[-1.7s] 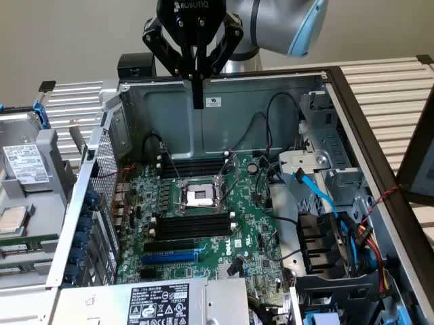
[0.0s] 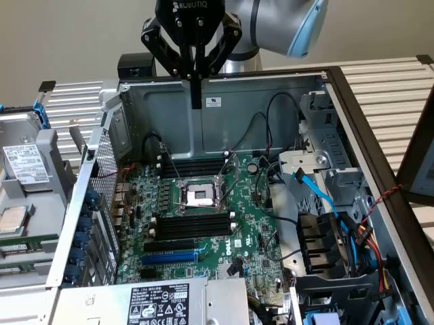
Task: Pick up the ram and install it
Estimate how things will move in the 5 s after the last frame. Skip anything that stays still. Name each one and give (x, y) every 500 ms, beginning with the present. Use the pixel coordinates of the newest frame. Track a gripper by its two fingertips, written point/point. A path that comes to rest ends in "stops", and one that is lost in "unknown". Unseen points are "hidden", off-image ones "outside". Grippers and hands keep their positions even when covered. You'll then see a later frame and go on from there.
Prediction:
black Robotiq gripper: (194, 108)/(199, 108) (178, 110)/(184, 110) (163, 111)/(168, 111) (147, 112)/(152, 112) (132, 114)/(136, 113) (115, 115)/(120, 115) (98, 117)/(104, 116) (81, 118)/(87, 118) (66, 122)/(72, 121) (51, 126)/(56, 125) (35, 130)/(41, 129)

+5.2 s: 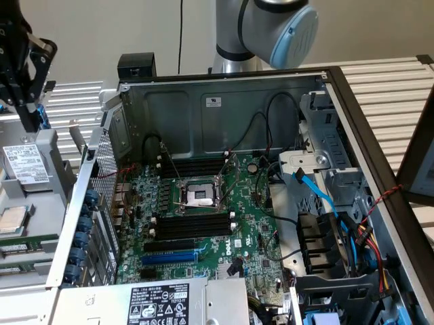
black Robotiq gripper: (29, 132)/(35, 131) (18, 136)/(21, 136) (7, 140)/(8, 140) outside outside outside outside outside outside outside outside

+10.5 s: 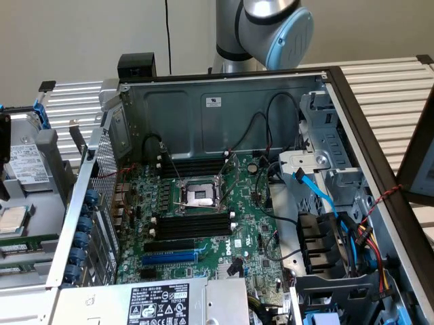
black Robotiq gripper: (6, 200)/(0, 209) (6, 202)/(0, 211) (6, 203)/(0, 214) (6, 207)/(0, 217) (6, 210)/(0, 220) (7, 212)/(1, 222) (8, 214)/(2, 224) (9, 219)/(4, 230) (12, 226)/(6, 236) (18, 232)/(11, 244) (22, 239)/(16, 251)

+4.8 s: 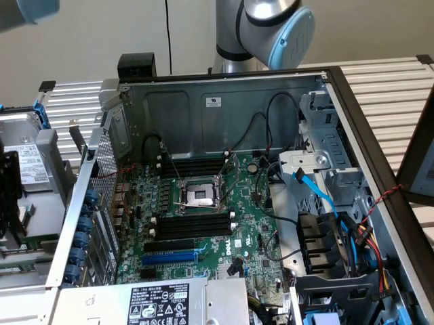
black Robotiq gripper: (22, 236)/(15, 248) (23, 243)/(17, 255) (25, 249)/(18, 259) (25, 251)/(19, 262) (26, 253)/(20, 264) (27, 254)/(21, 266) (27, 256)/(22, 268) (28, 258)/(22, 269) (28, 259)/(22, 270) (28, 260)/(23, 271) (28, 262)/(24, 270)

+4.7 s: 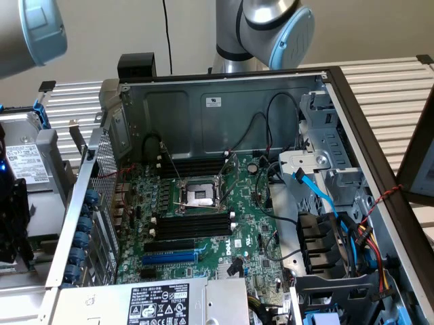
green RAM stick: (18, 267) (18, 267) (18, 267) (18, 267) (18, 268) (18, 268) (18, 268) (17, 267) (16, 264) (16, 261) (11, 251)
black Robotiq gripper: (28, 261)/(23, 272) (28, 263)/(24, 270) (27, 265)/(25, 269) (27, 265)/(25, 269) (27, 265)/(25, 269) (26, 265)/(25, 269) (26, 265)/(25, 269) (26, 264)/(25, 268) (25, 262)/(24, 265) (24, 259)/(23, 263) (18, 248)/(17, 252)

